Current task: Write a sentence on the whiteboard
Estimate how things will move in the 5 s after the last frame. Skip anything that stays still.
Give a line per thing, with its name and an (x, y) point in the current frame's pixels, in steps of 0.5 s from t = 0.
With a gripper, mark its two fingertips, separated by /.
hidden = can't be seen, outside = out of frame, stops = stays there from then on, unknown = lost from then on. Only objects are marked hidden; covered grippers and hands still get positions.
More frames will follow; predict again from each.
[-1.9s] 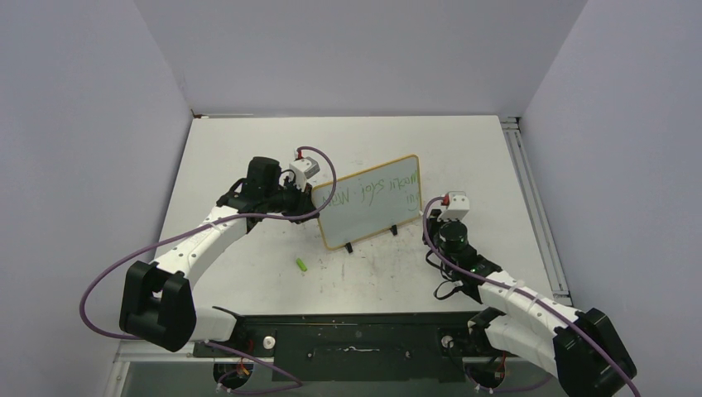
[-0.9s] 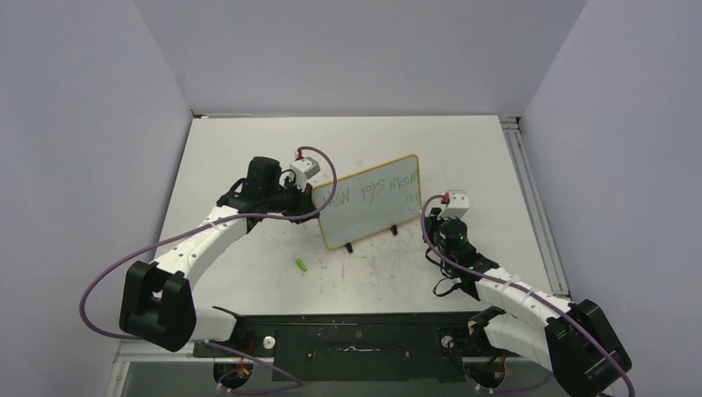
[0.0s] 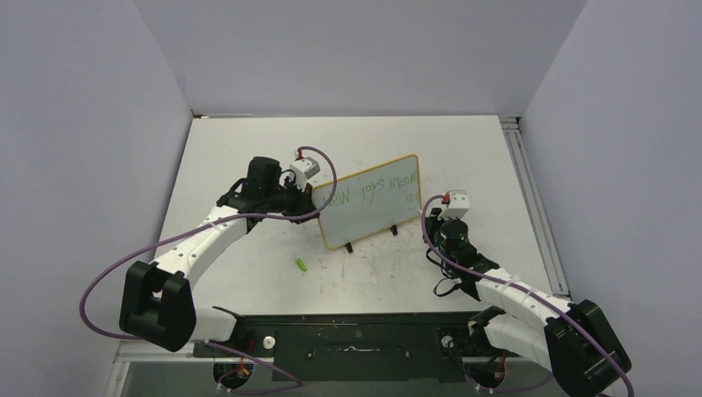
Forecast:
white marker pen: (430, 220) (430, 220) (448, 222) stops
robot's left gripper: (317, 212)/(319, 214) (317, 212)/(319, 214) (317, 212)/(319, 214) (311, 211)/(323, 220) (293, 232)/(311, 235) (286, 257)/(299, 252) (289, 268)/(300, 263) (294, 265)/(303, 260) (295, 267)/(302, 265) stops
robot's right gripper: (426, 218)/(430, 218) (427, 219)/(431, 219) (451, 213)/(456, 214) stops

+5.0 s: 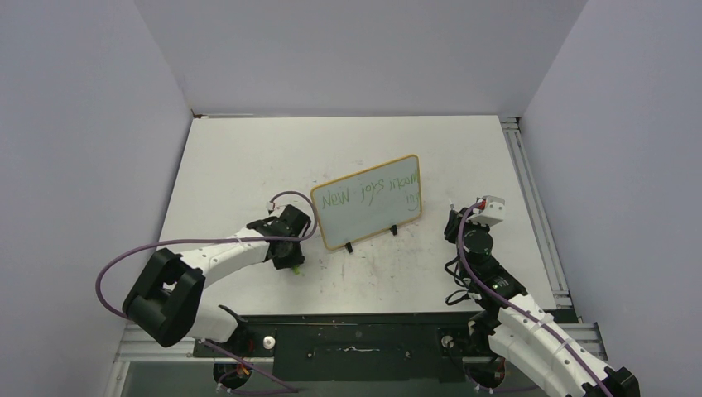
green marker cap: (296, 268) (293, 264) (294, 238) (299, 196) (300, 178) (303, 180) (305, 182) (308, 185) (311, 188) (314, 191) (316, 192)
white marker pen: (453, 219) (450, 217) (426, 209) (375, 216) (338, 235) (333, 221) (330, 214) stops
robot's left gripper: (290, 264)/(297, 263) (289, 265)/(292, 264) (289, 233)/(292, 231) (296, 185)/(297, 183) (294, 172)/(294, 170) (297, 174)/(297, 172) (301, 178)/(301, 176) (302, 179)/(302, 177) (306, 182)/(306, 180) (308, 184)/(308, 182) (314, 189)/(314, 187)
robot's right gripper: (453, 211)/(458, 212) (452, 211)/(457, 212) (432, 204)/(436, 203) (365, 227)/(368, 224) (344, 236)/(348, 232) (336, 223)/(340, 220) (333, 219)/(338, 216) (333, 215)/(338, 212) stops

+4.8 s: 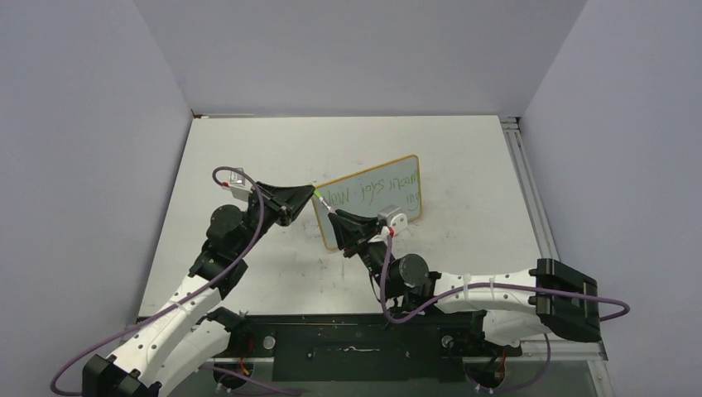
green marker cap: (317, 193) (315, 189) (313, 184) (316, 176) (327, 167) (333, 171) (321, 188) (320, 190) (322, 189) (323, 189) (325, 183)
white marker pen: (332, 212) (330, 208) (328, 204) (330, 196) (340, 188) (348, 191) (337, 207) (334, 212) (334, 211) (335, 210) (338, 206)
robot's left gripper: (312, 188)/(312, 186) (312, 186)/(312, 184) (311, 183)/(311, 181) (327, 195)/(327, 194) (319, 199)/(322, 192) (317, 176)/(330, 167) (320, 178)/(328, 172) (319, 179)/(321, 178) (324, 178)/(325, 177) stops
robot's right gripper: (331, 212)/(336, 209) (329, 209)/(334, 206) (327, 206)/(332, 203) (331, 192)/(337, 190) (340, 190)/(345, 188) (349, 195)/(354, 193) (334, 210)/(339, 206) (330, 215)/(335, 212) (333, 212)/(339, 209) stops

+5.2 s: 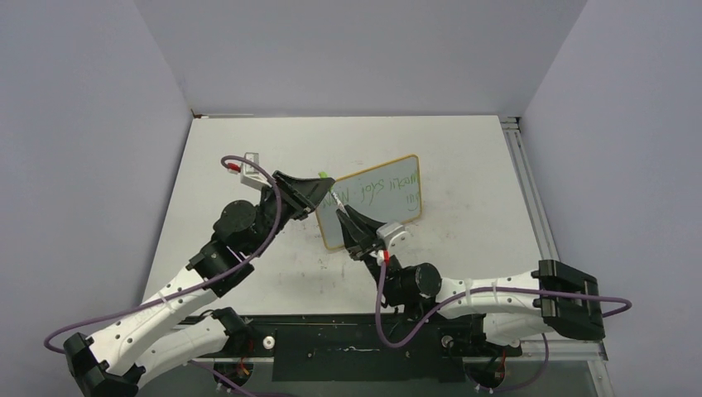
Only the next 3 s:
green marker cap: (326, 179) (345, 190) (332, 232) (331, 268) (338, 270) stops
white marker pen: (340, 204) (360, 210) (351, 241) (351, 271) (358, 278) stops
robot's left gripper: (326, 180)/(331, 177) (281, 158)/(306, 154) (242, 165)/(274, 164) (234, 194)/(267, 193) (231, 193)/(265, 191) (228, 193)/(262, 190) (215, 194)/(251, 189)
robot's right gripper: (339, 207)/(345, 204) (361, 217)/(366, 214) (351, 235)/(354, 232) (355, 272)/(358, 270) (358, 275)/(371, 266) (372, 243)/(400, 233) (437, 202)/(469, 207)

